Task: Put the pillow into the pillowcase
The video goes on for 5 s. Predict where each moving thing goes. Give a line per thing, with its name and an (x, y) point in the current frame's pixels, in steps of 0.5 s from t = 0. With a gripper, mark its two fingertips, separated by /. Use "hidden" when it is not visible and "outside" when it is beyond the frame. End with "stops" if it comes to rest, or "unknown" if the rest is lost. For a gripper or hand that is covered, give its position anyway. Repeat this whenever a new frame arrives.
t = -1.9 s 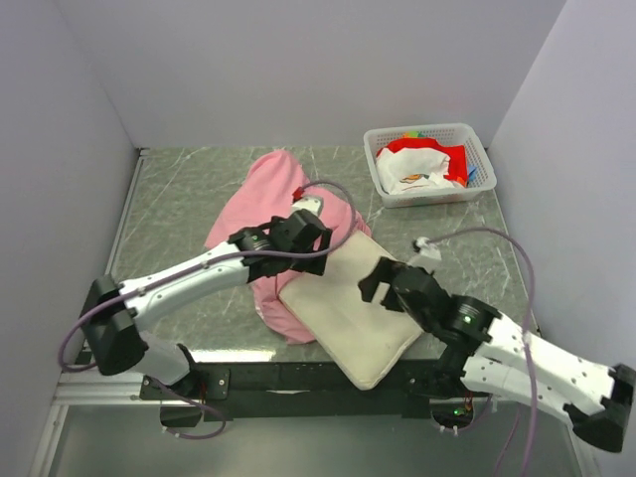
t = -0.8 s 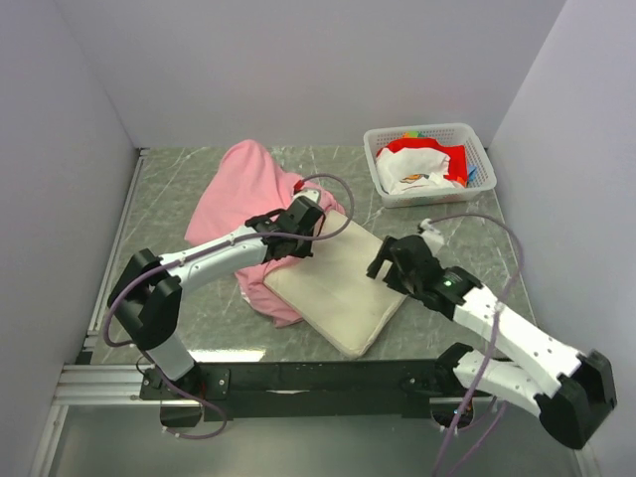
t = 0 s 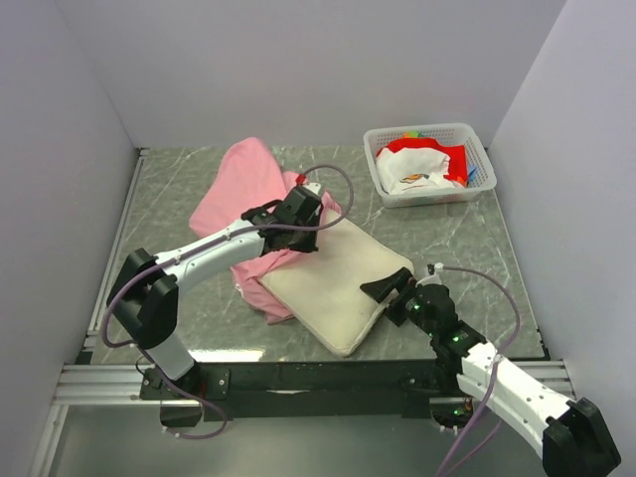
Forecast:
cream pillow: (333, 279) (343, 237) (333, 236) (335, 238) (326, 253) (328, 270) (327, 272) (325, 270) (315, 286) (313, 291) (313, 291)
pink pillowcase: (256, 221) (274, 213) (270, 220) (265, 235) (251, 239) (239, 251) (234, 253) (232, 252) (243, 285) (247, 295) (247, 296)
robot's left gripper: (315, 247)/(315, 247) (326, 205)/(326, 205) (325, 192)/(325, 192) (331, 225)/(331, 225) (337, 218)/(337, 218) (267, 277)/(295, 279) (254, 324)/(276, 320) (290, 317)/(290, 317) (327, 332)/(339, 341) (303, 217)/(333, 217) (295, 219)/(327, 226)
robot's right gripper: (361, 287)/(373, 302) (376, 231)/(376, 231) (360, 237)/(361, 238) (383, 218)/(384, 218) (366, 257)/(368, 257) (367, 278)/(369, 279) (367, 273)/(369, 274) (367, 270)/(369, 270) (360, 274)/(362, 275) (362, 280)/(364, 280) (362, 280)/(363, 281)

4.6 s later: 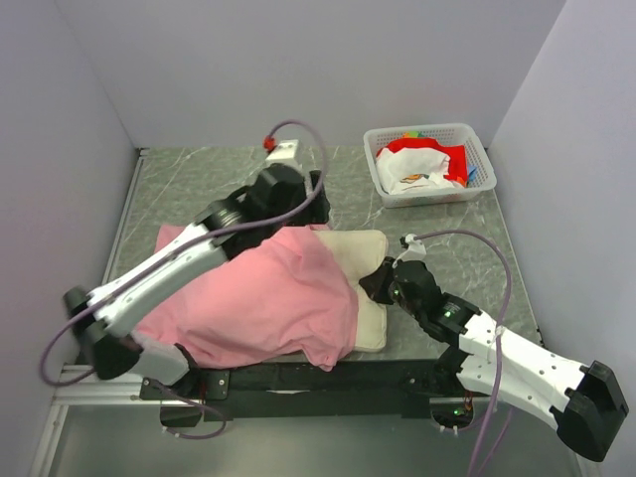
cream pillow: (313, 291) (313, 291) (313, 291) (309, 287) (290, 274) (274, 278) (273, 275) (271, 269) (269, 265) (272, 271) (272, 272)
pink pillowcase: (247, 296) (247, 296) (247, 296) (247, 290) (242, 273) (227, 273) (230, 272) (238, 270) (243, 269) stops
robot's left gripper: (297, 207)/(330, 207) (297, 214)/(329, 222) (299, 224)/(319, 231) (331, 210)/(331, 210) (371, 184)/(371, 184) (314, 198)/(343, 201) (279, 264)/(312, 272) (329, 255)/(329, 255) (343, 245)/(343, 245) (314, 258)/(328, 263) (319, 282)/(340, 295)
robot's right gripper: (362, 280)/(364, 280) (361, 280)/(363, 281) (361, 281)/(363, 282) (358, 277)/(359, 278) (336, 267)/(338, 267) (325, 273)/(327, 273) (324, 271)/(326, 271) (325, 268)/(327, 269) (315, 258)/(321, 260) (337, 247)/(358, 255) (364, 257)/(384, 268)

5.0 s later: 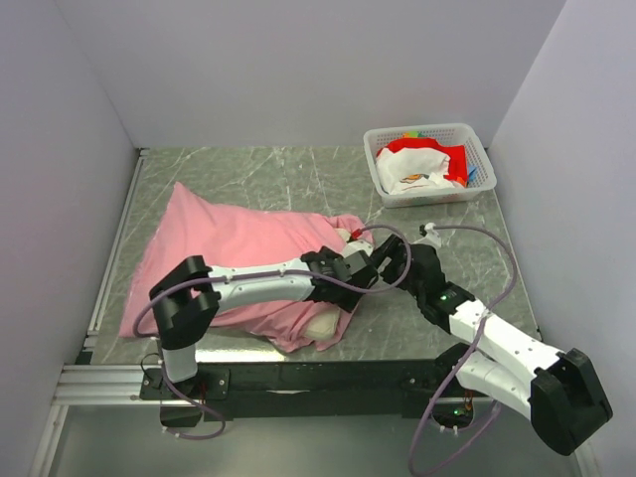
cream pillow: (272, 272) (270, 260) (262, 257) (254, 254) (244, 253) stops
pink pillowcase: (244, 271) (246, 264) (240, 264) (239, 263) (243, 260) (254, 258) stops
robot's left gripper: (317, 281)/(344, 298) (319, 262)/(319, 262) (308, 254)/(308, 254) (299, 249)/(299, 249) (287, 258)/(288, 258) (304, 278)/(304, 278) stops
robot's right gripper: (363, 256)/(384, 267) (353, 257)/(372, 266) (318, 250)/(337, 256) (319, 258)/(319, 258) (358, 260)/(358, 260) (366, 266)/(370, 267) (333, 267)/(346, 267) (326, 264)/(341, 263) (326, 269)/(345, 268) (341, 277)/(352, 277) (367, 249)/(367, 249)

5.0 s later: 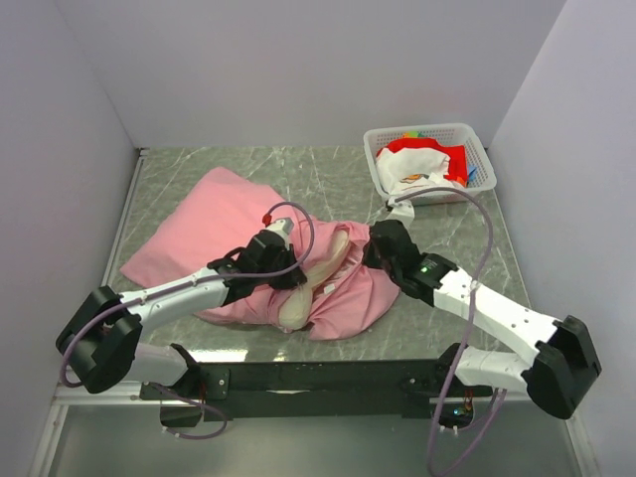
pink pillowcase: (255, 257) (253, 259) (258, 259) (265, 258) (267, 254) (268, 246) (270, 252) (276, 259) (278, 260) (277, 259) (277, 266)
robot's left gripper: (304, 279)/(304, 279) (306, 281)/(306, 281) (308, 249)/(331, 248) (295, 287)/(317, 296) (299, 300)/(306, 302) (318, 277)/(319, 277) (329, 301)/(329, 301) (295, 299)/(309, 303) (300, 299)/(320, 305) (297, 335)/(319, 345) (296, 351)/(296, 351)
robot's right gripper: (367, 248)/(367, 248) (317, 253)/(317, 253) (337, 246)/(344, 246) (333, 288)/(346, 288) (335, 302)/(335, 302) (329, 276)/(329, 276) (340, 260)/(340, 260) (349, 268)/(372, 268) (340, 204)/(359, 207) (340, 209)/(344, 210) (357, 224)/(359, 224)

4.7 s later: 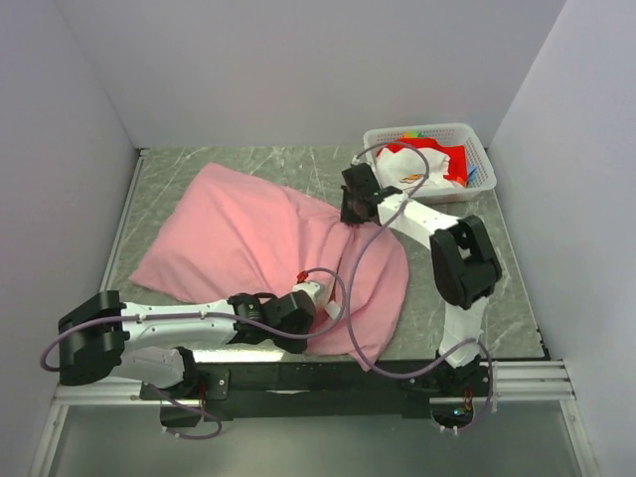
pink pillowcase: (276, 259) (278, 273) (279, 277) (279, 277) (280, 278) (275, 271) stops
robot's left gripper: (305, 346)/(306, 346) (284, 363)/(284, 363) (275, 371)/(275, 371) (275, 371)/(275, 371) (276, 372)/(276, 372) (292, 354)/(292, 354) (271, 359)/(285, 361) (283, 320)/(283, 320) (331, 350)/(333, 351) (313, 351)/(313, 351) (294, 337)/(317, 342)
robot's right gripper: (346, 219)/(346, 219) (368, 223)/(379, 225) (360, 239)/(371, 240) (354, 267)/(368, 269) (362, 266)/(362, 266) (343, 218)/(343, 218) (337, 235)/(337, 235) (343, 225)/(343, 225) (332, 218)/(332, 218) (326, 215)/(326, 215) (320, 215)/(342, 216)

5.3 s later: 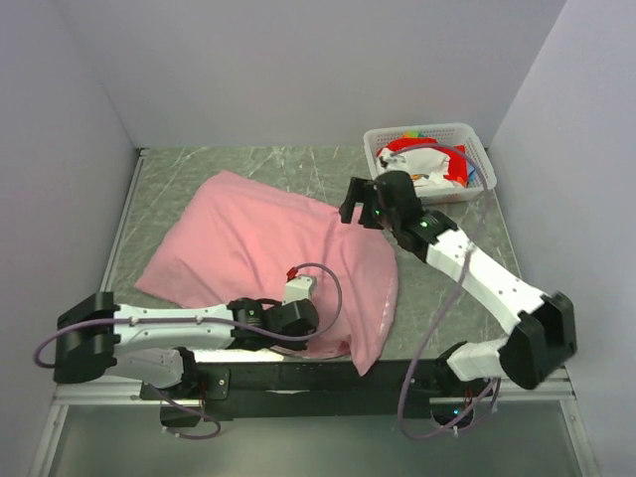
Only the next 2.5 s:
robot's left gripper: (304, 337)/(307, 338) (308, 338)/(308, 338) (308, 342)/(308, 342) (293, 316)/(317, 320) (251, 234)/(254, 233) (265, 253)/(265, 253)
robot's right gripper: (341, 211)/(373, 214) (379, 286)/(387, 288) (396, 268)/(402, 271) (344, 256)/(368, 260) (325, 259)/(350, 264) (327, 235)/(348, 243)

